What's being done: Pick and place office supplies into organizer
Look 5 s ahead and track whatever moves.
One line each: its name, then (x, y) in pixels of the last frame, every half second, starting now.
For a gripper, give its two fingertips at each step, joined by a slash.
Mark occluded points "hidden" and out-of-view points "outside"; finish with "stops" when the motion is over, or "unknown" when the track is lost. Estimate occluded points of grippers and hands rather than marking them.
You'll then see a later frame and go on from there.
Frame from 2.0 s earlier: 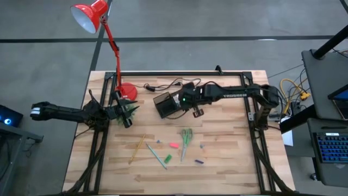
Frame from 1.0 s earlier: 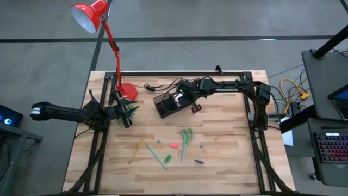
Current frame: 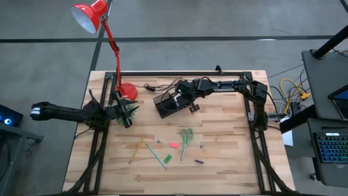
robot's right gripper: (184, 100)/(184, 99) (185, 101)/(183, 97) (183, 102)/(183, 97) (189, 121)/(188, 116) (194, 143)/(193, 139) (200, 148)/(198, 142) (201, 148)/(200, 142) (202, 148)/(201, 142) (202, 150)/(200, 144) (202, 149)/(200, 144) (201, 147)/(201, 146)

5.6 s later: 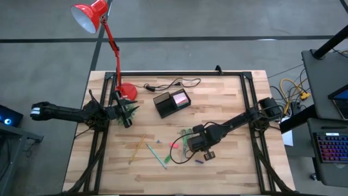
robot's right gripper: (200, 146)/(200, 145) (187, 132)/(186, 131) (171, 119)/(170, 118) (167, 114)/(167, 113) (168, 111)/(167, 110) (168, 112)/(167, 109) (166, 111)/(165, 107) (173, 116)/(174, 112) (186, 128)/(186, 125) (192, 129)/(193, 126) (191, 130)/(193, 127)

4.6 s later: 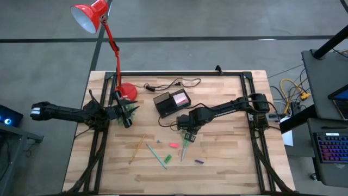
green scissors: (186, 142) (186, 142) (188, 142) (190, 143) (190, 141) (185, 135) (181, 129) (173, 110) (164, 91) (162, 85) (162, 88)
robot's right gripper: (192, 129)/(193, 126) (192, 130)/(194, 127) (191, 130)/(193, 127) (191, 132)/(193, 129) (192, 131)/(192, 131) (187, 127)/(187, 127) (180, 117)/(180, 116) (172, 101)/(172, 101) (170, 75)/(170, 75) (167, 69)/(167, 69) (164, 74)/(164, 74)

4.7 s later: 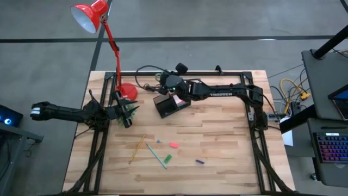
green scissors: (162, 85) (162, 90) (162, 92) stops
robot's right gripper: (166, 71)/(166, 70) (164, 77)/(164, 77) (162, 82)/(162, 82) (161, 81)/(162, 81) (163, 83)/(163, 82) (164, 84)/(164, 84) (166, 81)/(166, 81) (165, 84)/(166, 83) (164, 84)/(166, 82) (166, 83)/(167, 80) (166, 81)/(167, 79)

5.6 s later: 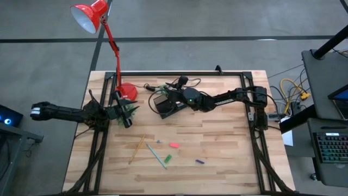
green scissors: (164, 94) (160, 102) stops
robot's right gripper: (164, 86)/(165, 83) (164, 87)/(165, 84) (165, 86)/(166, 83) (174, 101)/(175, 98) (189, 138)/(189, 135) (199, 154)/(199, 147) (201, 160)/(202, 153) (198, 163)/(199, 157) stops

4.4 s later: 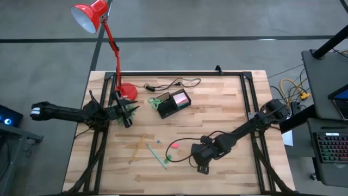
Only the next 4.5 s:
robot's right gripper: (197, 162)/(198, 155) (198, 163)/(199, 157) (199, 164)/(200, 158) (199, 162)/(200, 158) (199, 162)/(199, 162) (191, 147)/(191, 146) (176, 135)/(176, 135) (169, 117)/(169, 117) (167, 113)/(167, 112) (166, 111)/(166, 110)

